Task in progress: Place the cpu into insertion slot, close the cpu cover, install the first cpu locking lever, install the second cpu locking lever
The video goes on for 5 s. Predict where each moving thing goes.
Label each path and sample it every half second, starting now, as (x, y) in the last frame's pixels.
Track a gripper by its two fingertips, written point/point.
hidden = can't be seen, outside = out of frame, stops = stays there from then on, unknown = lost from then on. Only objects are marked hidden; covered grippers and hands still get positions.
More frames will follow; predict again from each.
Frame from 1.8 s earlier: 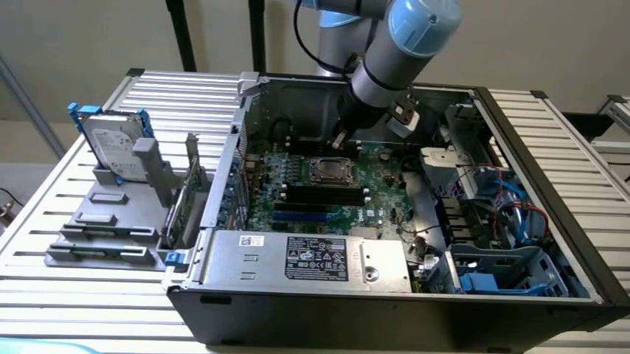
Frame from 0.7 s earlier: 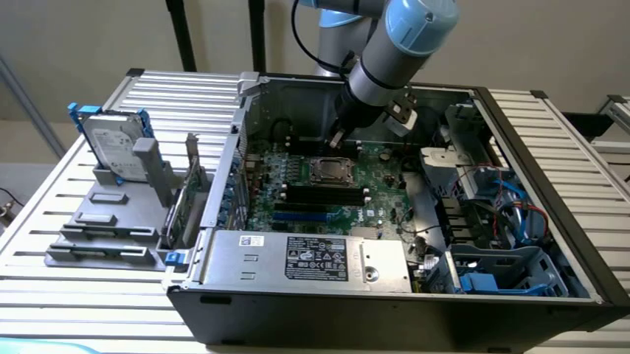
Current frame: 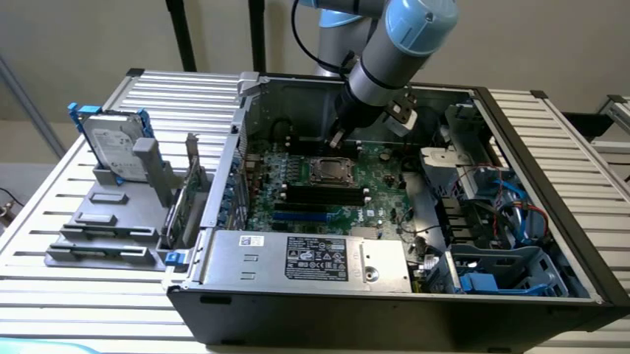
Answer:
gripper: (328, 150)/(328, 150) (329, 153)/(329, 153) (330, 153)/(330, 153) (330, 154)/(330, 154) (326, 157)/(326, 157) (322, 160)/(322, 160) (319, 163)/(319, 163) (314, 165)/(314, 164) stops

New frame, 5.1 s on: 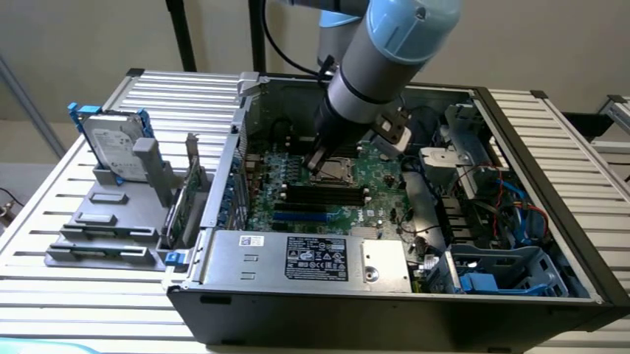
gripper: (312, 167)/(312, 167) (312, 170)/(312, 170) (312, 174)/(312, 173) (309, 176)/(309, 175) (308, 177)/(309, 177) (307, 177)/(307, 177) stops

